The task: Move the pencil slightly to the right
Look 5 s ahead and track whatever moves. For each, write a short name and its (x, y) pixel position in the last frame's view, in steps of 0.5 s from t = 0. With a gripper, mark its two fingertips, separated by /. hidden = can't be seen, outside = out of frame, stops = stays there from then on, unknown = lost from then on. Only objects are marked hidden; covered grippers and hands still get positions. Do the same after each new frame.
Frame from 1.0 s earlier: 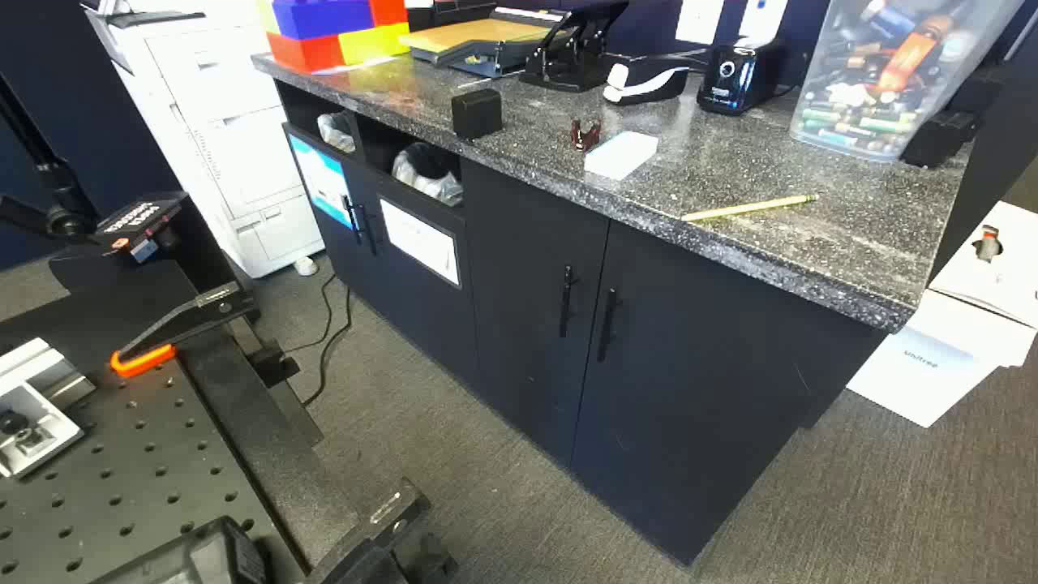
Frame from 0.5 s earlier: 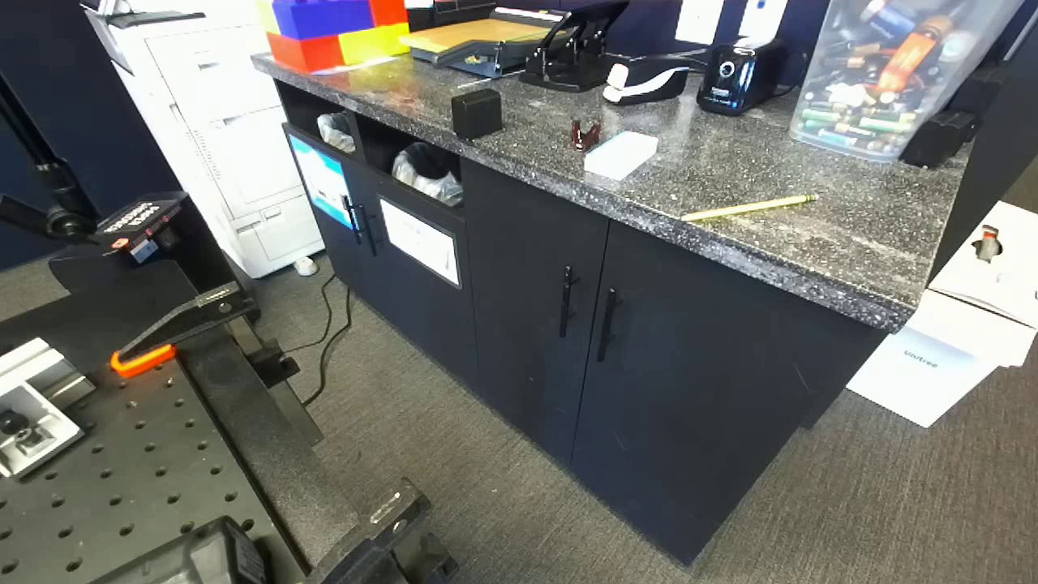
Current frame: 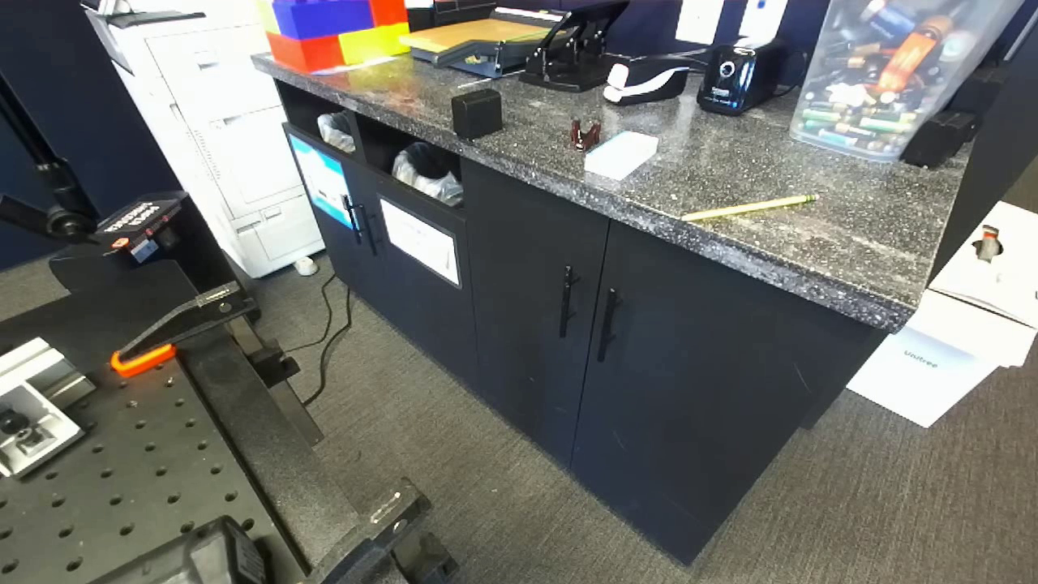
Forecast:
yellow pencil: (749, 208) (749, 208) (749, 208) (749, 208) (749, 208) (749, 208) (759, 200) (804, 171) (897, 180) (928, 237) (936, 266)
black Robotiq gripper: outside outside (689, 141)/(782, 187) (699, 175)/(774, 216) (698, 191)/(760, 228) (707, 203)/(743, 225) (730, 202)/(740, 210) (779, 173)/(791, 181) (871, 192)/(886, 198) (907, 256)/(926, 261) (918, 283)/(938, 288)

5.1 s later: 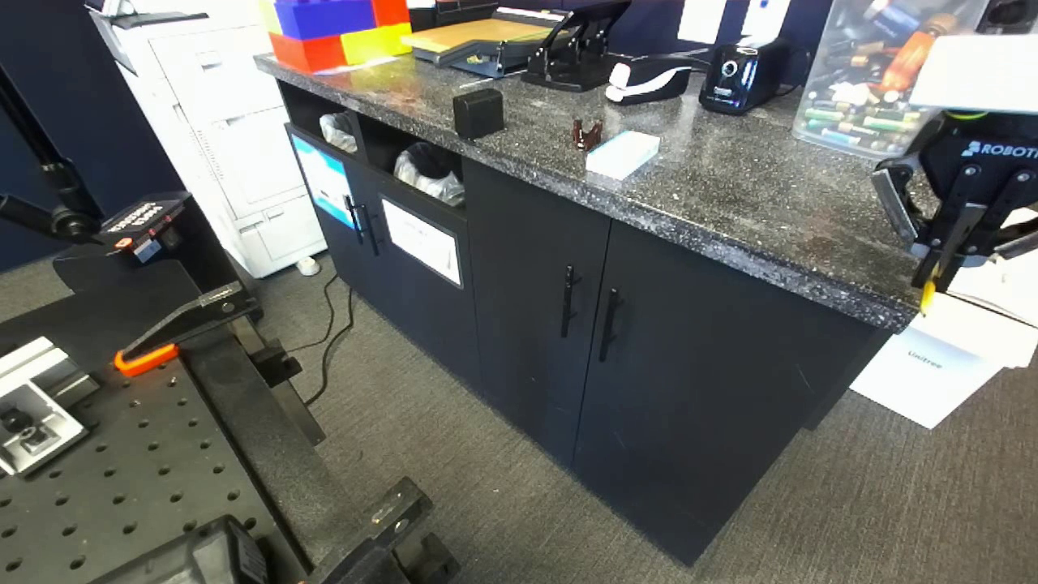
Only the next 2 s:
yellow pencil: (936, 269) (907, 280) (880, 285) (864, 289) (864, 289)
black Robotiq gripper: (918, 286)/(939, 290) (895, 293)/(915, 298) (863, 295)/(905, 307) (829, 299)/(940, 341) (819, 302)/(980, 370)

